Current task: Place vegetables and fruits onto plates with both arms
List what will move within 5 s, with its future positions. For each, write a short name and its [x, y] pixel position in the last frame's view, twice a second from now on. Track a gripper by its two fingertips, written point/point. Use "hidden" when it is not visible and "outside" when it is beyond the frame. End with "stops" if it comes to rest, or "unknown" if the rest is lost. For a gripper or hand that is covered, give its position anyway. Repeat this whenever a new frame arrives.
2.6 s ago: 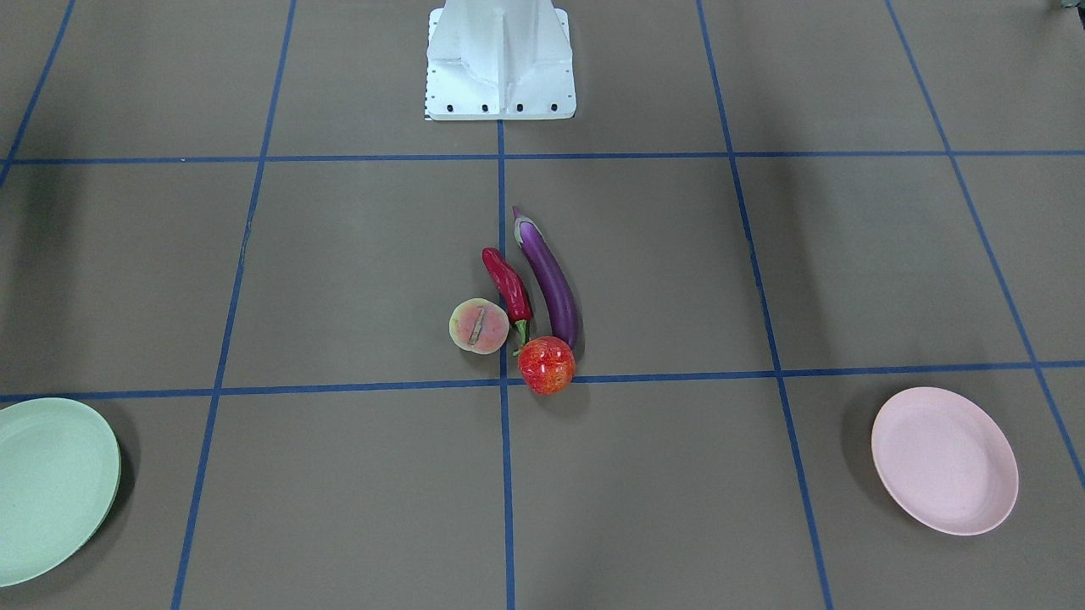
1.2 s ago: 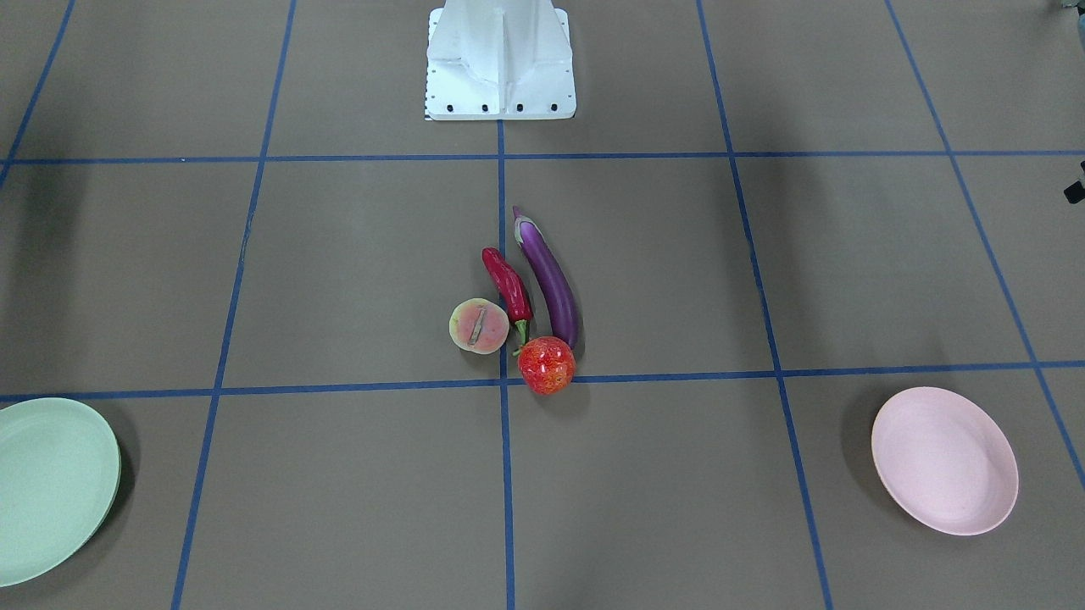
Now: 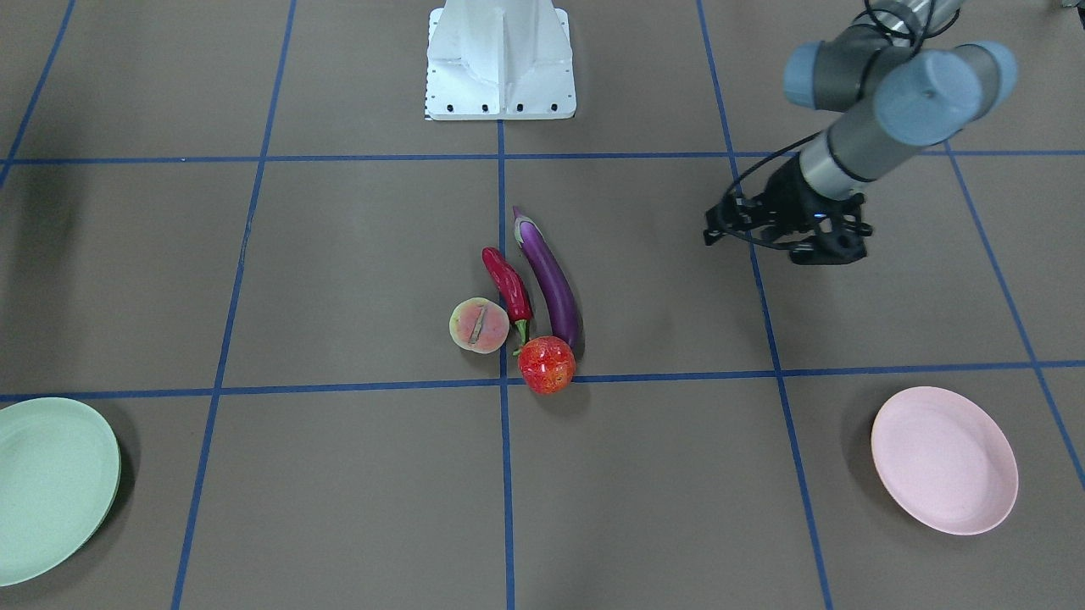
purple eggplant: [549, 281] [549, 281] [549, 281] [549, 281] [549, 281] [549, 281] [550, 282] [552, 283] [613, 286] [738, 306] [905, 407]
robot's left gripper: [766, 242]/[713, 241] [643, 231]/[584, 232] [586, 238]/[528, 242] [567, 255]/[513, 262] [567, 259]/[519, 266] [567, 259]/[521, 267] [569, 262]/[524, 271] [555, 265]/[532, 270] [585, 254]/[565, 260] [740, 284]/[719, 292] [934, 388]/[912, 400]

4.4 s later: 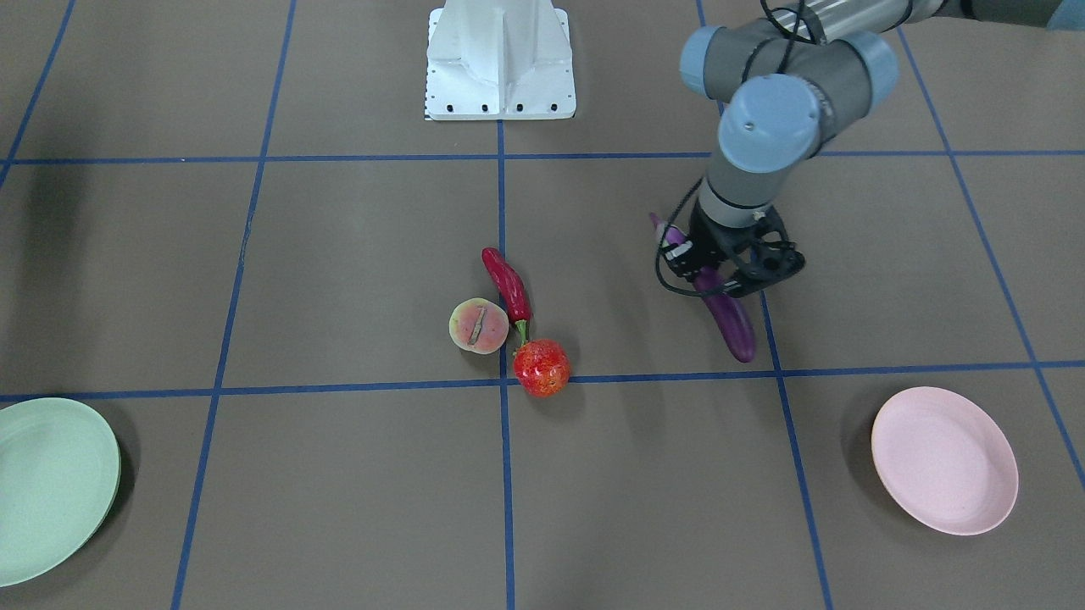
purple eggplant: [714, 291] [880, 392] [992, 464] [974, 469] [969, 465] [967, 460] stops
robot's left gripper: [712, 272]/[692, 280] [910, 372]/[889, 383] [992, 443]/[971, 455] [967, 442]/[947, 454] [972, 424]/[926, 448] [934, 394]/[884, 423] [879, 355]/[830, 382] [812, 333]/[760, 356] [794, 331]/[741, 353] stops
robot's right gripper: outside outside outside outside outside [24, 285]/outside [208, 290]/[141, 297] [376, 270]/[315, 269] [458, 284]/[400, 277] [485, 306]/[427, 297] [497, 316]/[442, 307]

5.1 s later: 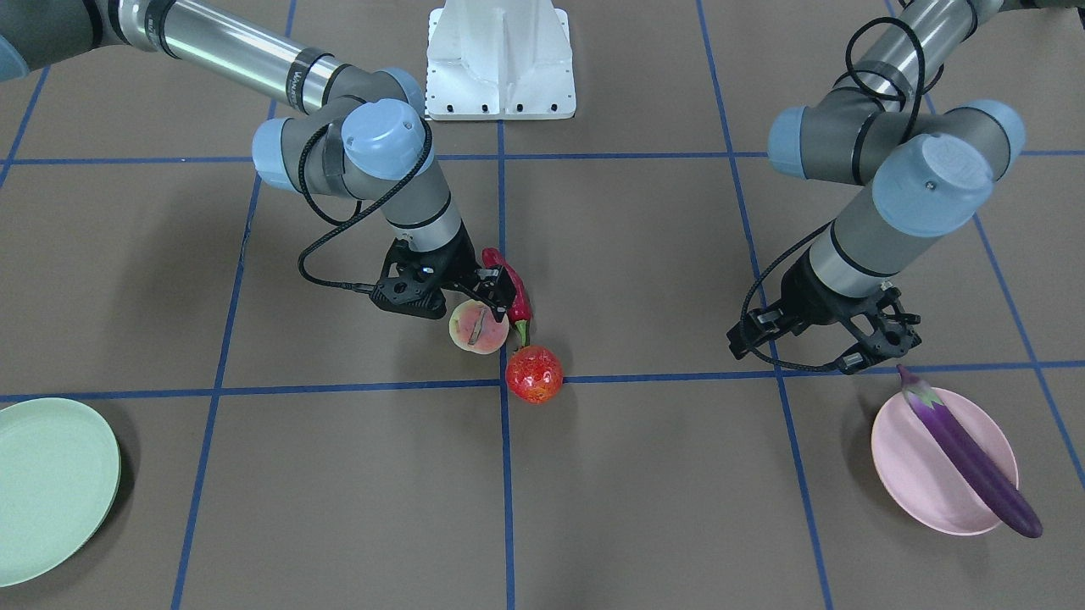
pale pink peach: [478, 325] [464, 335] [449, 344] [435, 354] [285, 404] [127, 457] [2, 495] [1, 478] [0, 463] [1, 457] [2, 454]
red chili pepper: [509, 290] [509, 290] [509, 290] [509, 290] [509, 290] [509, 290] [509, 290] [509, 290] [509, 290] [512, 294] [573, 327]
robot's left gripper: [789, 332]/[735, 353] [790, 332]/[736, 353] [789, 331]/[736, 352] [764, 325]/[711, 345] [656, 292]/[602, 315] [573, 258]/[518, 280] [540, 264]/[487, 288] [536, 269]/[484, 293] [531, 278]/[483, 301] [520, 290]/[497, 301] [540, 286]/[520, 295]
robot's right gripper: [499, 318]/[444, 308] [507, 322]/[453, 311] [504, 324]/[454, 313] [468, 347]/[421, 334] [277, 436]/[221, 423] [70, 504]/[5, 490] [10, 486]/outside [4, 467]/outside [4, 458]/outside [14, 459]/outside [67, 449]/outside

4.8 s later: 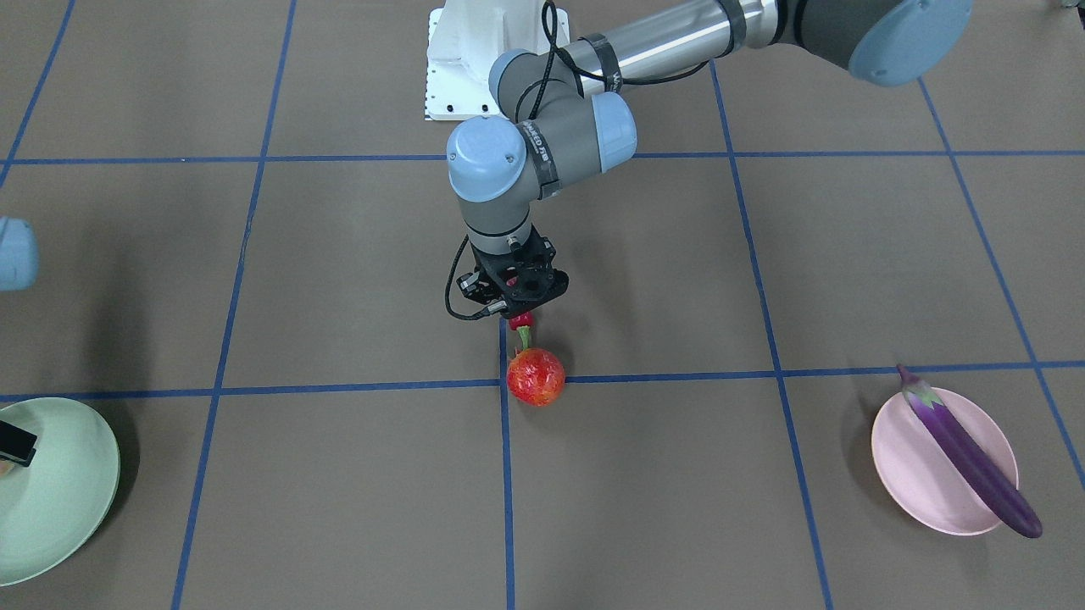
red chili pepper: [514, 297] [640, 361] [766, 425] [892, 489] [920, 487] [942, 480] [935, 477] stops
red pomegranate: [536, 378] [544, 360] [552, 342] [561, 325] [562, 328] stops
robot's left gripper: [521, 295]/[502, 303] [593, 280]/[573, 289] [763, 389]/[745, 405] [904, 482]/[891, 501] [951, 495]/[938, 514] [965, 477]/[949, 494] [977, 454]/[932, 494] [962, 437]/[918, 478] [960, 428]/[918, 470] [958, 421]/[918, 463] [956, 418]/[918, 461]
robot's right gripper: [29, 458]/outside [139, 434]/[66, 428] [305, 393]/[241, 382] [405, 340]/[344, 330] [462, 303]/[403, 295] [491, 282]/[434, 275] [531, 273]/[475, 264] [565, 302]/[514, 280] [588, 325]/[545, 289] [586, 345]/[548, 302] [581, 358]/[546, 314]

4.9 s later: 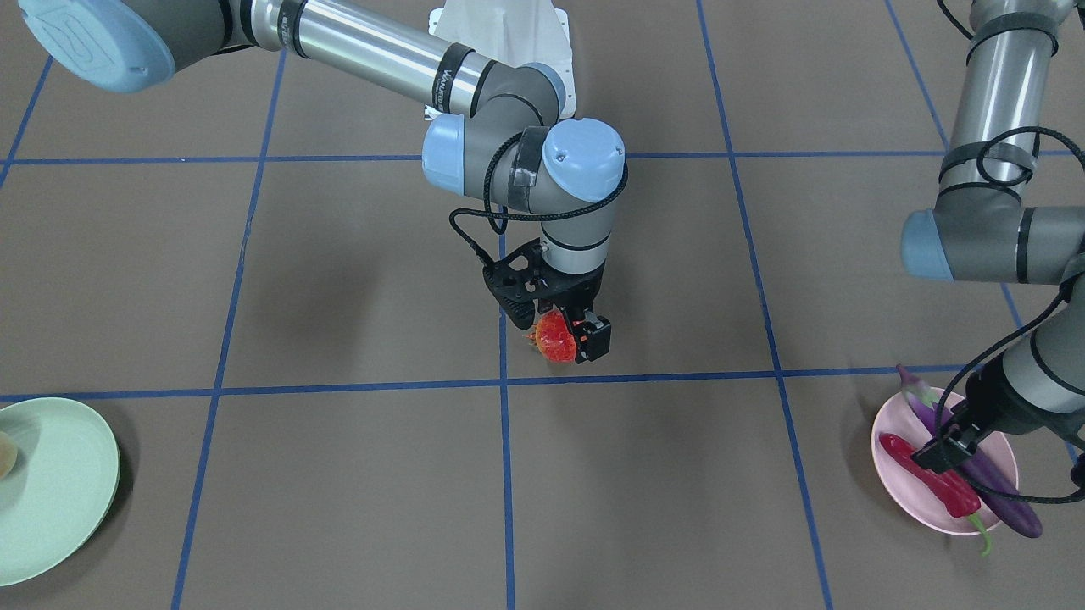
red pomegranate: [563, 334] [561, 334] [559, 334] [512, 350] [347, 407] [182, 464] [86, 490] [54, 490] stops
robot's left gripper: [956, 418]/[918, 461] [952, 417]/[916, 461] [950, 417]/[913, 461] [948, 416]/[911, 460] [937, 414]/[898, 456] [910, 377]/[869, 412] [893, 342]/[853, 372] [889, 341]/[847, 371] [886, 330]/[842, 357] [943, 278]/[887, 287] [1055, 247]/[991, 246]
robot's right gripper: [581, 358]/[546, 314] [579, 356]/[545, 311] [577, 352]/[544, 308] [572, 358]/[543, 320] [444, 424]/[405, 384] [212, 497]/[161, 462] [89, 510]/[32, 484] [76, 502]/[19, 480] [61, 478]/outside [0, 397]/outside outside

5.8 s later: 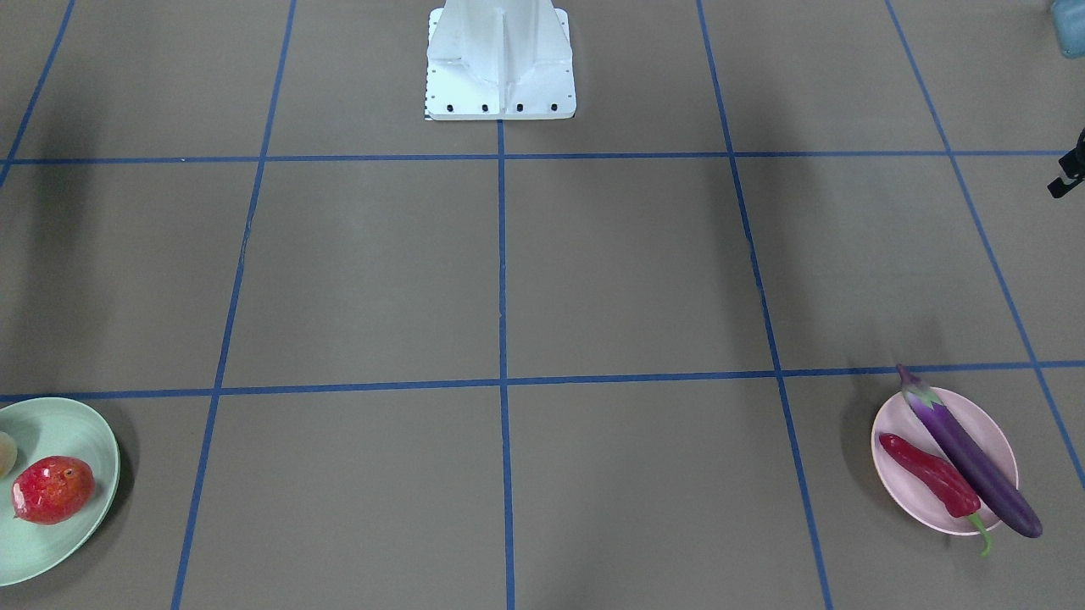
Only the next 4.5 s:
robot's left gripper: outside/[1052, 195] outside/[1051, 190] outside/[1065, 184] outside/[1071, 181] outside/[1073, 165] stops

